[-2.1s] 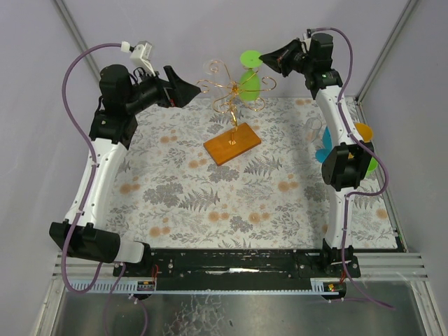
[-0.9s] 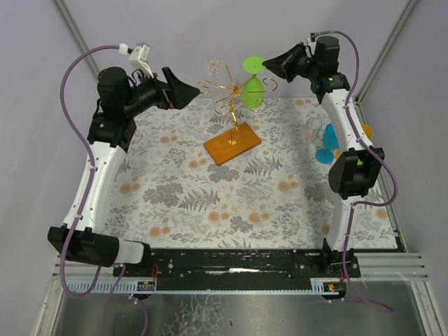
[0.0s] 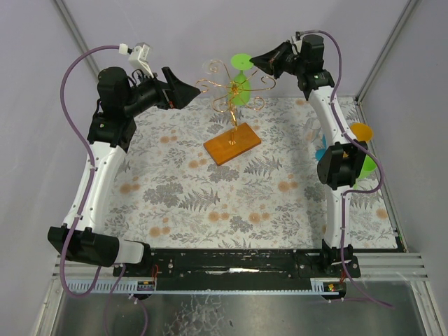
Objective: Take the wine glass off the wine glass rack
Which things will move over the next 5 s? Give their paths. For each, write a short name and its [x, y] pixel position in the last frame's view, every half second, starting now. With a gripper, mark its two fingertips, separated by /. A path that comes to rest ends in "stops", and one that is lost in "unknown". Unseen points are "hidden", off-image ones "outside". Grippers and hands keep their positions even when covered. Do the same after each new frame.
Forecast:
green plastic wine glass: [241, 81] [240, 76] [241, 71] [256, 71] [289, 62] [306, 76] [305, 103] [300, 104] [290, 108] [290, 107] [291, 112]
robot's left gripper: [181, 88]/[199, 90] [181, 88]/[199, 90] [181, 88]/[200, 90] [182, 89]/[200, 91] [184, 85]/[201, 87] [198, 74]/[210, 73] [255, 95]/[263, 95] [269, 101]/[277, 100] [282, 106]/[290, 105] [286, 103]/[286, 103] [291, 115]/[291, 116]
robot's right gripper: [251, 61]/[251, 61] [251, 57]/[251, 57] [253, 51]/[253, 51] [263, 52]/[263, 52] [318, 43]/[318, 43] [319, 61]/[319, 61] [318, 89]/[318, 89] [313, 92]/[313, 92] [302, 96]/[302, 96] [299, 97]/[299, 97] [307, 86]/[319, 92]

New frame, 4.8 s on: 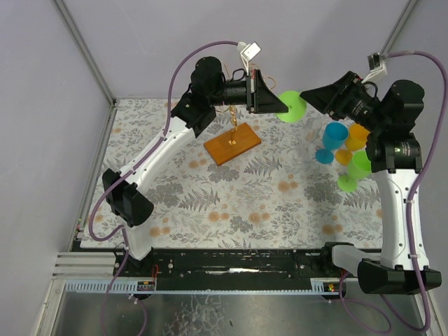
green plastic wine glass: [290, 107] [291, 123] [292, 139] [294, 150] [297, 157] [297, 158] [316, 151] [330, 164] [330, 167] [328, 166] [327, 165]
robot's left gripper: [288, 108]/[288, 108] [298, 147]/[298, 147] [285, 170]/[284, 170] [276, 182]/[276, 182] [278, 182]/[278, 182] [279, 178]/[276, 184] [278, 159]/[272, 187] [285, 122]/[294, 154] [268, 94]/[283, 112] [263, 97]/[277, 109] [260, 94]/[274, 107]
robot's right gripper: [302, 93]/[309, 96] [310, 85]/[324, 95] [305, 111]/[324, 123] [299, 130]/[318, 140] [291, 139]/[309, 149] [292, 142]/[307, 150] [311, 132]/[330, 139] [327, 145]/[348, 152] [327, 153]/[347, 159] [323, 152]/[343, 156] [320, 156]/[341, 159]

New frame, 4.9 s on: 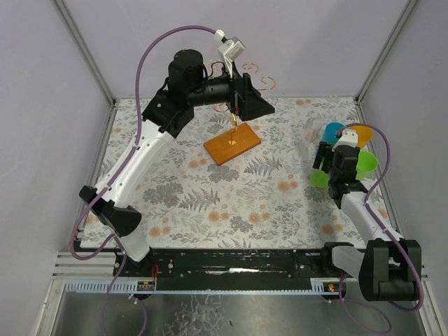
robot's left gripper: [260, 94]/[274, 107] [259, 92]/[272, 105] [245, 75]/[259, 83] [195, 50]/[207, 43] [183, 69]/[189, 53] [188, 75]/[191, 59] [199, 74]/[202, 60] [201, 71]/[203, 61] [207, 69]/[208, 64] stops
robot's right gripper: [320, 156]/[341, 159] [317, 153]/[342, 157] [324, 140]/[350, 145] [337, 110]/[366, 117] [316, 103]/[340, 109] [315, 104]/[338, 112] [314, 107]/[338, 115] [316, 107]/[339, 114] [316, 110]/[339, 118] stops

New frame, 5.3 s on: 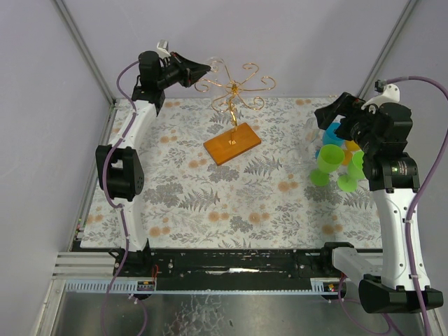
clear champagne flute: [216, 87] [216, 79] [217, 81] [220, 82] [223, 83] [221, 83] [220, 87] [208, 86] [197, 69] [194, 48] [252, 85]
robot's left gripper: [208, 66]/[208, 66] [207, 58]/[207, 58] [208, 61]/[208, 61] [211, 60]/[211, 60] [215, 63]/[215, 63] [212, 61]/[212, 61] [211, 66]/[211, 65] [197, 65]/[197, 65] [187, 60]/[187, 60] [204, 64]/[205, 65] [253, 123]/[253, 123]
robot's right gripper: [317, 111]/[341, 119] [318, 113]/[342, 120] [318, 115]/[342, 123] [317, 116]/[341, 123] [317, 116]/[341, 123] [317, 115]/[340, 123] [317, 116]/[340, 124] [316, 118]/[340, 126] [315, 118]/[339, 126] [307, 112]/[328, 121] [304, 89]/[324, 97]

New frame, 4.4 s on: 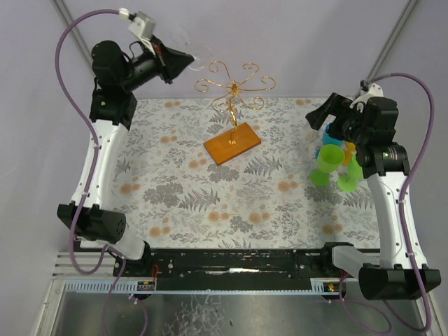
clear champagne flute: [186, 43] [244, 80] [276, 108] [283, 124] [289, 128] [294, 132] [303, 139] [304, 153] stops
robot's left gripper: [193, 56]/[193, 57] [250, 115]/[250, 116] [259, 147]/[258, 148] [262, 157]/[261, 157] [263, 161]/[263, 161] [267, 155]/[261, 167] [261, 123]/[262, 154] [242, 76]/[261, 104] [217, 70]/[240, 87] [213, 70]/[236, 85] [201, 66]/[224, 78]
robot's right gripper: [308, 115]/[330, 123] [305, 90]/[326, 98] [292, 97]/[307, 105] [289, 110]/[305, 119] [288, 114]/[303, 123] [290, 116]/[300, 122] [311, 121]/[327, 125] [301, 141]/[317, 141] [301, 145]/[317, 144] [299, 148]/[314, 147] [295, 137]/[320, 136]

